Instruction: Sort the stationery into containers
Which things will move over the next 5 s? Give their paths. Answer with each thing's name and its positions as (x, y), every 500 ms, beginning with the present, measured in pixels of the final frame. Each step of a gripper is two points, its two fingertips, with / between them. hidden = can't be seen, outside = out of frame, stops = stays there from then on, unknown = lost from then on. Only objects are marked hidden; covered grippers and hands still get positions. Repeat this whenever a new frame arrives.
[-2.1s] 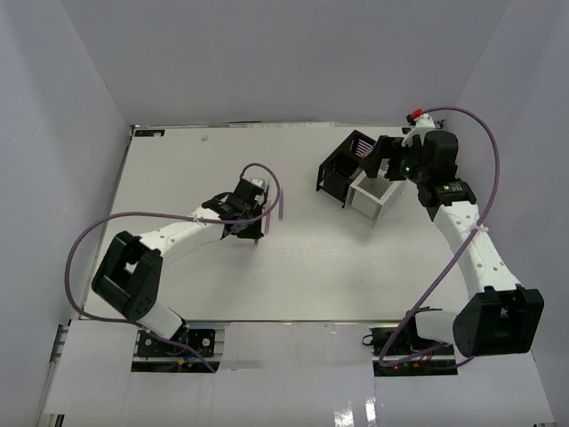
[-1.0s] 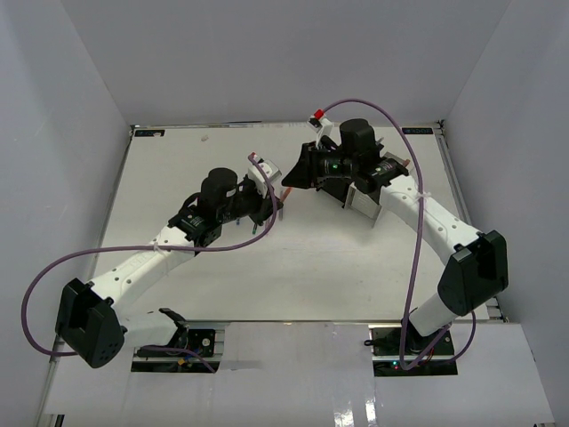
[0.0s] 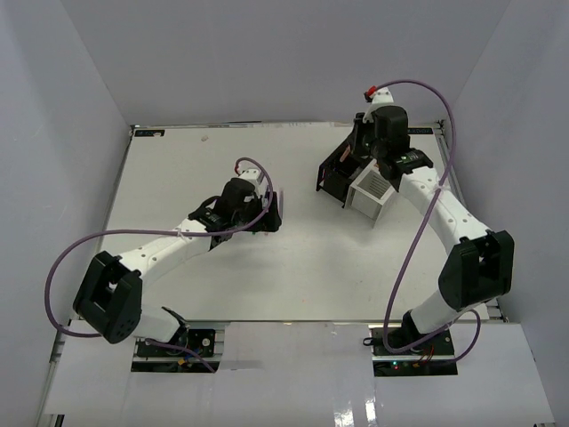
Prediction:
orange highlighter: (348, 149) (349, 163) (348, 171) (348, 171) hidden hidden hidden hidden (348, 171) hidden (348, 171)
pink highlighter: (268, 219) (268, 219) (268, 219) (268, 219) (272, 204) (280, 190) (287, 195) (299, 184) (336, 150) (342, 166) (344, 173)
robot's left gripper: (254, 220)/(280, 222) (257, 228)/(282, 227) (261, 229)/(280, 228) (266, 225)/(273, 225) (267, 224)/(269, 224) (277, 204)/(279, 205) (285, 202)/(286, 203) (272, 196)/(293, 210) (261, 220)/(286, 223) (265, 219)/(290, 218) (267, 221)/(286, 220)
robot's right gripper: (348, 138)/(352, 137) (347, 150)/(355, 150) (347, 147)/(377, 145) (355, 162)/(387, 160) (340, 168)/(368, 162) (299, 172)/(318, 166) (283, 188)/(292, 184) (292, 179)/(294, 178) (338, 140)/(342, 139) (334, 154)/(352, 151) (345, 148)/(377, 144)

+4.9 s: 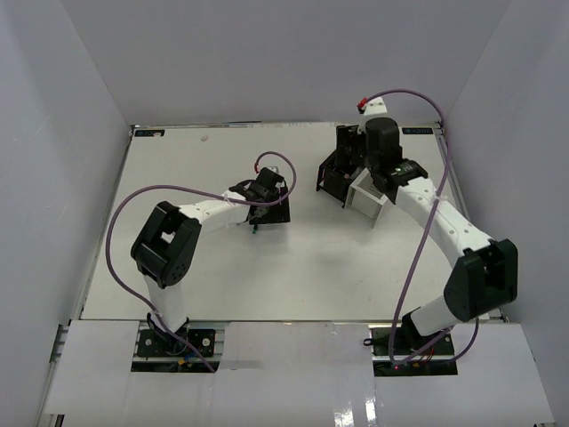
lavender highlighter: (281, 205) (281, 205) (280, 206) (284, 198) (291, 195) (294, 197) (312, 178) (342, 151) (351, 167) hidden hidden
robot's left gripper: (266, 221)/(287, 220) (271, 213)/(287, 212) (280, 211)/(281, 211) (276, 215)/(278, 216) (288, 208)/(290, 209) (293, 204)/(295, 205) (274, 198)/(295, 210) (230, 212)/(255, 209) (222, 228)/(245, 223) (225, 223)/(242, 220) (237, 215)/(237, 215)
robot's right gripper: (339, 148)/(370, 144) (349, 168)/(381, 164) (347, 171)/(379, 166) (315, 176)/(339, 170) (293, 185)/(309, 180) (294, 190)/(299, 189) (307, 175)/(309, 175) (345, 142)/(349, 141) (338, 155)/(355, 152) (348, 157)/(375, 153) (345, 172)/(371, 167)

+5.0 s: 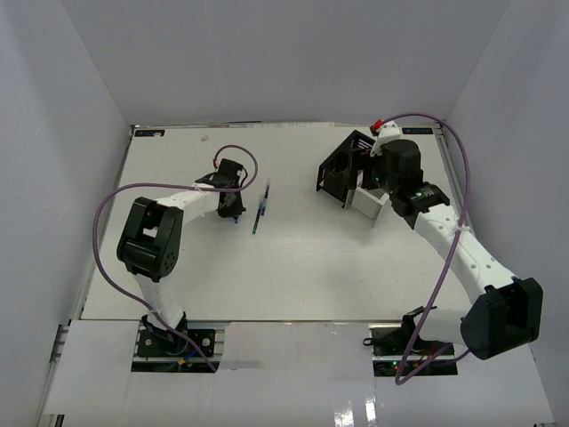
blue pen: (236, 206) (264, 191) (283, 195) (287, 197) (334, 174) (378, 183) (378, 189) (376, 189) (376, 189) hidden hidden
green pen: (258, 215) (258, 215) (258, 215) (258, 215) (258, 215) (258, 215) (258, 215) (256, 215) (252, 211) (268, 190) (282, 190)
robot's left gripper: (237, 215)/(237, 215) (255, 207)/(255, 207) (279, 212)/(279, 212) (280, 208)/(280, 209) (253, 201)/(278, 210) (242, 223)/(268, 223) (239, 232)/(263, 232) (250, 226)/(259, 227) (249, 230)/(250, 230) (261, 202)/(262, 202) (273, 208)/(274, 208)
robot's right gripper: (345, 172)/(371, 167) (307, 178)/(327, 173) (282, 185)/(298, 183) (288, 187)/(290, 187) (339, 163)/(342, 162) (387, 177)/(391, 177) (375, 180)/(402, 182) (379, 169)/(409, 171) (361, 174)/(388, 173) (304, 176)/(324, 170) (285, 182)/(302, 178)

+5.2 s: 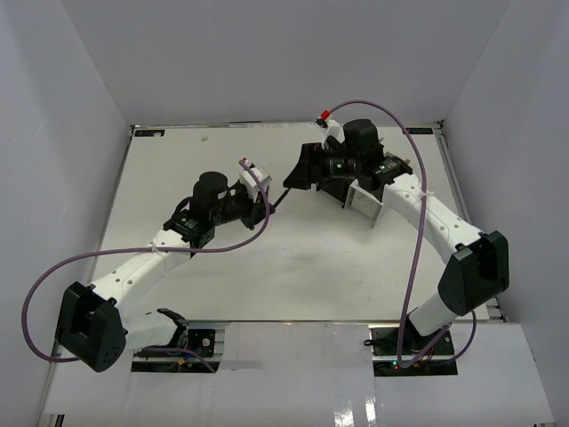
green pen: (284, 195) (284, 195) (340, 175) (361, 175) (369, 181) (376, 187) (379, 189) hidden hidden hidden (379, 189)
dark purple pen: (266, 197) (266, 197) (266, 197) (266, 197) (266, 197) (266, 197) (264, 201) (281, 192) (289, 190) (303, 188) (374, 176)
robot's left gripper: (274, 209)/(275, 209) (275, 210)/(276, 210) (254, 200)/(277, 210) (247, 217)/(273, 218) (250, 211)/(271, 210) (260, 206)/(268, 207) (265, 209)/(265, 209) (276, 197)/(276, 197) (280, 204)/(280, 204) (265, 193)/(283, 208) (220, 202)/(247, 204)
robot's right gripper: (283, 183)/(299, 180) (287, 181)/(289, 180) (341, 162)/(344, 162) (382, 166)/(386, 167) (371, 172)/(399, 175) (377, 163)/(407, 166) (361, 165)/(388, 166) (297, 176)/(316, 173) (287, 180)/(296, 179) (303, 175)/(306, 174) (384, 160)/(388, 160)

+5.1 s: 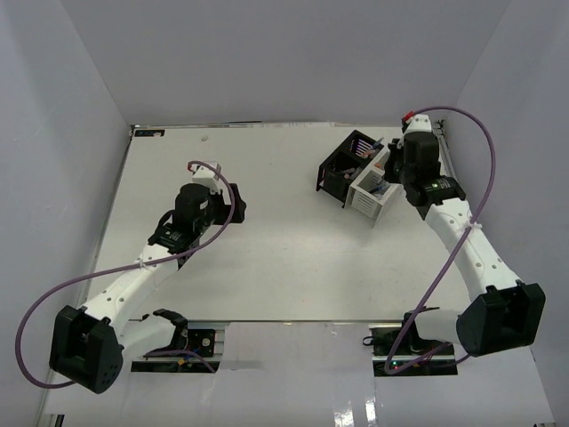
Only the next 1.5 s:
dark purple pen: (387, 174) hidden (380, 190) (380, 190)
robot's left gripper: (218, 203)/(245, 204) (206, 200)/(234, 199) (173, 187)/(205, 183) (163, 185)/(196, 181)
robot's right gripper: (386, 165)/(390, 166) (373, 177)/(404, 179) (445, 176)/(485, 188) (468, 203)/(511, 217)

